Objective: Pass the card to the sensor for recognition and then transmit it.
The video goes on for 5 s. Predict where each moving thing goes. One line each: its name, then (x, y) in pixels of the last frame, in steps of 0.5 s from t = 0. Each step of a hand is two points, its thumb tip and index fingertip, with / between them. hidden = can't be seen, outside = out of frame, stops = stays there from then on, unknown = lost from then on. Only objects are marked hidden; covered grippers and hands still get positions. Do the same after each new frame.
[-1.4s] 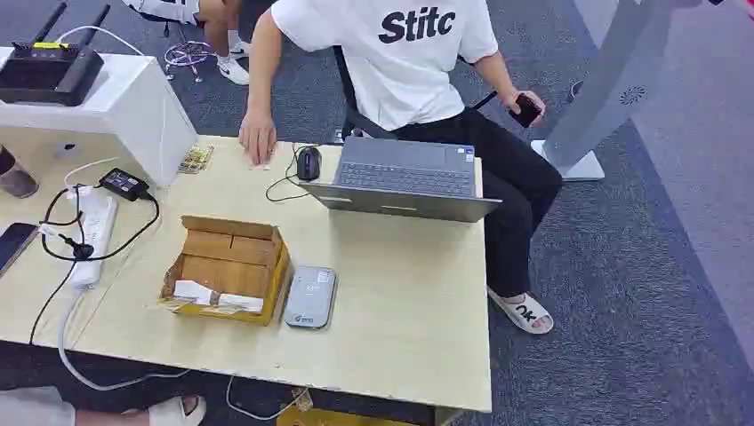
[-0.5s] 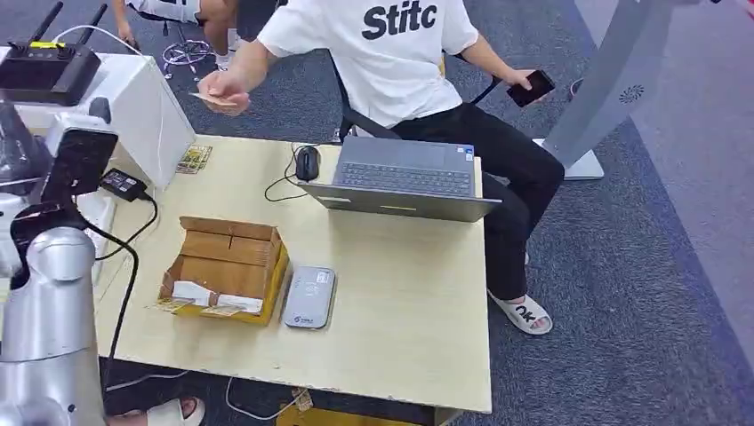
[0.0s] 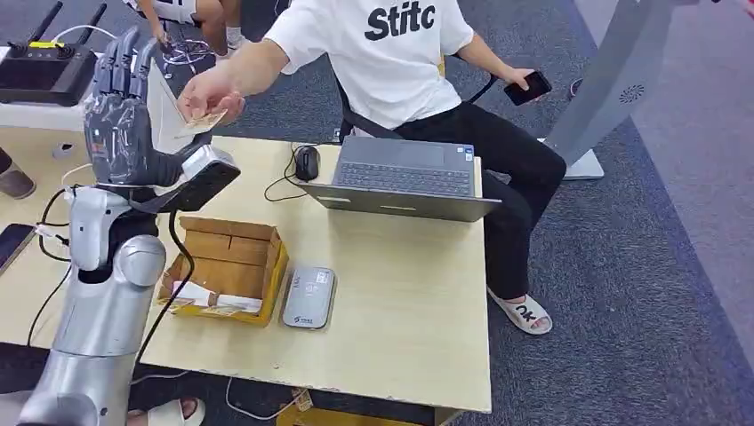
pale printed card: (201, 124) (229, 149) (256, 174) (284, 199) (307, 239) (292, 262) (291, 285) (294, 298) (285, 285) (273, 267) (198, 166)
yellow printed card: (168, 306) hidden hidden hidden (180, 259) (180, 259) (175, 268) (173, 270) stops
open yellow cardboard box: (226, 271) (226, 265) (225, 260) (225, 254) (219, 241) stops
black smartphone: (528, 88) (527, 93) (527, 97) (527, 101) (525, 102) (527, 112) stops
five-fingered robot hand: (209, 136)/(153, 42) (233, 159)/(197, 92) (258, 181)/(240, 142) (283, 204)/(284, 192) (306, 245)/(311, 234) (292, 267)/(295, 256) (290, 289)/(293, 277) (292, 301)/(295, 290) (284, 289)/(288, 278) (275, 272)/(278, 261) (194, 172)/(200, 159)
human hand on the left: (198, 114)/(209, 121) (208, 141)/(208, 148) (218, 168)/(208, 175) (227, 195)/(207, 202) (231, 189)/(201, 205) (189, 246)/(164, 268) (160, 265)/(154, 276) (158, 264)/(154, 272) (156, 264)/(150, 276) (152, 264)/(145, 280) outside
human hand on the right: (525, 88)/(538, 100) (525, 93)/(538, 100) (525, 98)/(538, 99) (525, 104)/(537, 99) (523, 106)/(535, 100) (528, 117)/(540, 111) stops
bystander's hand: (166, 44)/(164, 51) (169, 44)/(166, 51) (172, 44)/(168, 51) (176, 44)/(170, 51) stops

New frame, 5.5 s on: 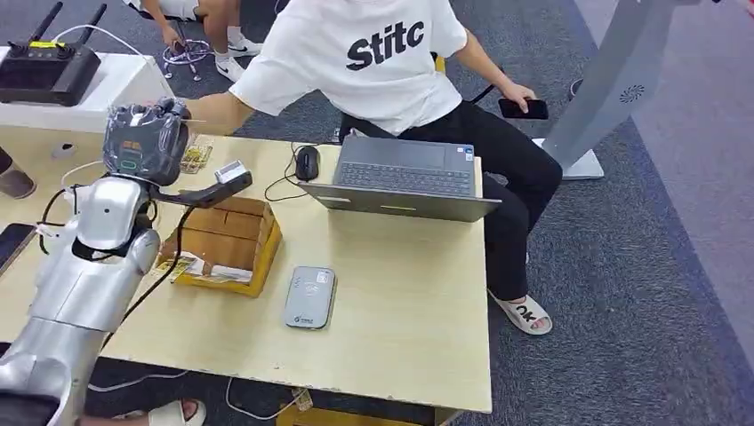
pale printed card: (188, 121) (204, 122) (237, 160) (251, 175) stops
black smartphone: (523, 108) (524, 100) (529, 99) (535, 107) (524, 121) (525, 109) (525, 127) (545, 136) stops
five-fingered robot hand: (184, 127)/(187, 114) (200, 135)/(201, 118) (224, 166)/(208, 100) (223, 229)/(219, 147) (210, 304)/(216, 228) (207, 312)/(203, 241) (191, 311)/(179, 241) (192, 324)/(193, 255) (176, 306)/(179, 239) (185, 294)/(191, 231) (190, 297)/(194, 234)
human hand on the left: (166, 111)/(155, 121) (186, 111)/(190, 126) (246, 132)/(238, 134) (384, 117)/(384, 127) (375, 112)/(376, 122) (371, 105)/(373, 117) (381, 96)/(383, 109) (394, 111)/(396, 122) (392, 109)/(395, 121) (322, 113)/(312, 121) (281, 161)/(258, 166)
human hand on the right: (525, 112)/(535, 104) (527, 102)/(536, 94) (530, 101)/(540, 92) (530, 111)/(551, 111) (514, 122)/(534, 128) (521, 112)/(543, 115) (516, 128)/(537, 135) (544, 138)/(561, 131) (538, 129)/(555, 125) (543, 134)/(558, 129) (541, 135)/(557, 130)

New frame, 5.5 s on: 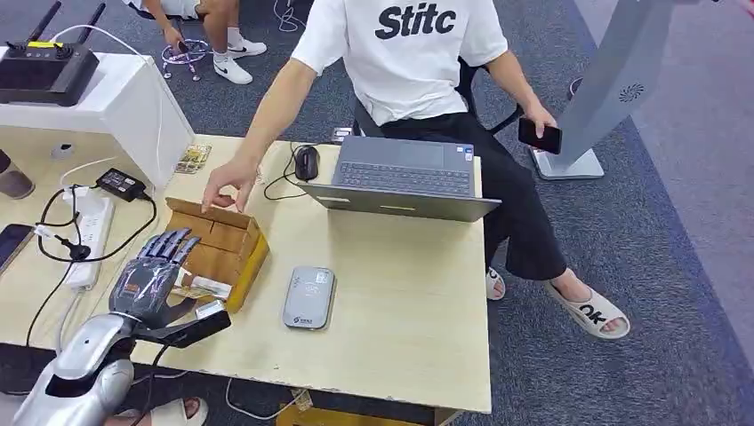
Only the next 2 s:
yellow printed card: (179, 284) (183, 283) (196, 281) (184, 268) (145, 219)
black smartphone: (540, 135) (527, 124) stops
five-fingered robot hand: (194, 300)/(198, 238) (192, 287)/(198, 261) (191, 283)/(193, 272) (180, 272)/(182, 259) (141, 229)/(145, 217)
human hand on the left: (240, 209)/(204, 211) (275, 156)/(267, 161) (255, 149)/(251, 153) (242, 157)/(236, 158) (180, 194)/(165, 186)
human hand on the right: (538, 136)/(555, 131) (525, 125)/(541, 124) (523, 125)/(540, 124) (524, 125)/(541, 124) (530, 128)/(546, 124)

